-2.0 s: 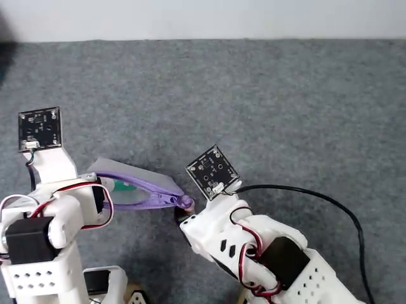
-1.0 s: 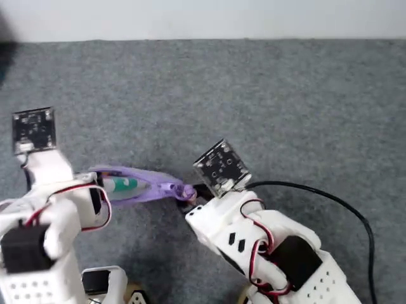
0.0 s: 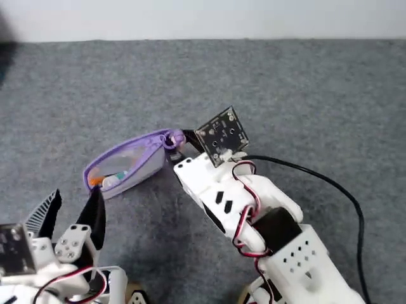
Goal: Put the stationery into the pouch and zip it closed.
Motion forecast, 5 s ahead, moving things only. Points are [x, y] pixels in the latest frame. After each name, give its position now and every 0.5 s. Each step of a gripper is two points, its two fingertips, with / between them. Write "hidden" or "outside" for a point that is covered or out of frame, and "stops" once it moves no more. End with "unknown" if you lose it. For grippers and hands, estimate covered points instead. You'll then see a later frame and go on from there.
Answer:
purple mesh zipper pouch: [129, 165] [125, 161] [141, 164] [184, 166] [186, 158] [164, 152] [140, 155] [160, 148] [209, 162] [209, 157] [209, 152]
green and white glue stick: [119, 178] [117, 177] [129, 161] hidden hidden hidden hidden hidden hidden hidden hidden
orange and black pen: [114, 175] [112, 175] [128, 152] [190, 181] [187, 152] [164, 143] [137, 156] [157, 145] [207, 160] [208, 158] [210, 156]
left gripper: [58, 189]/[98, 186] [77, 193]/[92, 193] [82, 161]/[96, 161] [155, 150]/[169, 153] [143, 162]/[171, 167] [138, 184]/[178, 194] [121, 169]/[160, 177] [107, 146]/[145, 153] [153, 141]/[178, 162] [163, 148]/[181, 163] [173, 156]/[185, 164]
right gripper: [166, 144]/[177, 131] [160, 136]/[172, 123] [178, 189]/[188, 177] [177, 232]/[185, 222] [173, 183]/[185, 171] [166, 161]/[178, 149] [160, 162]/[172, 149] [173, 187]/[183, 177] [167, 202]/[177, 194] [178, 195]/[188, 186] [189, 187]/[198, 179]

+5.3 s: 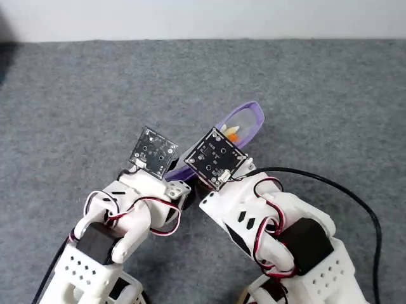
purple mesh zipper pouch: [209, 149] [206, 143] [202, 137] [198, 134] [190, 148] [186, 158] [234, 144] [235, 161] [243, 178] [251, 195] [241, 213]
green and white glue stick: hidden hidden hidden hidden hidden hidden [230, 167] [224, 186] [228, 198] [233, 210] [220, 220]
white and cream pen: hidden hidden hidden hidden hidden hidden [211, 168] [207, 179] [213, 187] [219, 195] [211, 202]
orange and black pen: [211, 155] hidden hidden hidden hidden hidden [217, 163] [214, 172] [221, 182] [228, 192] [219, 200]
left gripper: [180, 160]/[187, 165] [181, 157]/[188, 161] [183, 154]/[189, 158] [182, 155]/[188, 158] [171, 170]/[178, 173] [161, 184]/[169, 187] [147, 186]/[152, 189] [135, 187]/[165, 194] [110, 186]/[141, 187] [86, 185]/[118, 181] [85, 177]/[109, 175]
right gripper: [195, 182]/[204, 175] [207, 158]/[217, 149] [218, 133]/[230, 123] [230, 111]/[242, 101] [239, 104]/[250, 95] [250, 97]/[259, 89] [290, 84]/[299, 77] [282, 105]/[291, 99] [299, 137]/[309, 133] [317, 170]/[327, 167] [307, 195]/[317, 194]

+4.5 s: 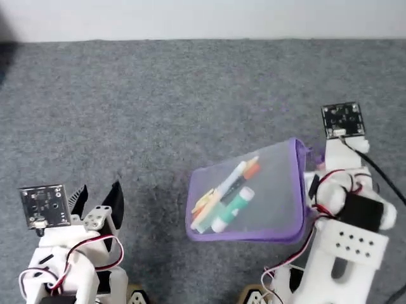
purple mesh zipper pouch: [251, 195] [241, 213] [232, 212] [212, 207] [196, 203] [194, 208] [193, 212] stops
green and white glue stick: [233, 210] [220, 220] [211, 216] [193, 211] [178, 209] [177, 213] stops
white and cream pen: [219, 195] [211, 202] [202, 198] [183, 194] [168, 191] [168, 195] stops
orange and black pen: [228, 192] [219, 200] [211, 198] [191, 193] [174, 190] [174, 194] [174, 198] stops
left gripper: [86, 185]/[118, 181] [85, 177]/[109, 175] [91, 168]/[96, 168] [99, 168]/[104, 168] [106, 174]/[111, 174] [110, 196]/[116, 196] stops
right gripper: [317, 170]/[327, 167] [307, 195]/[317, 194] [298, 203]/[308, 201] [280, 192]/[290, 192] [265, 188]/[276, 187] [263, 205]/[275, 204] [265, 216]/[276, 214] stops

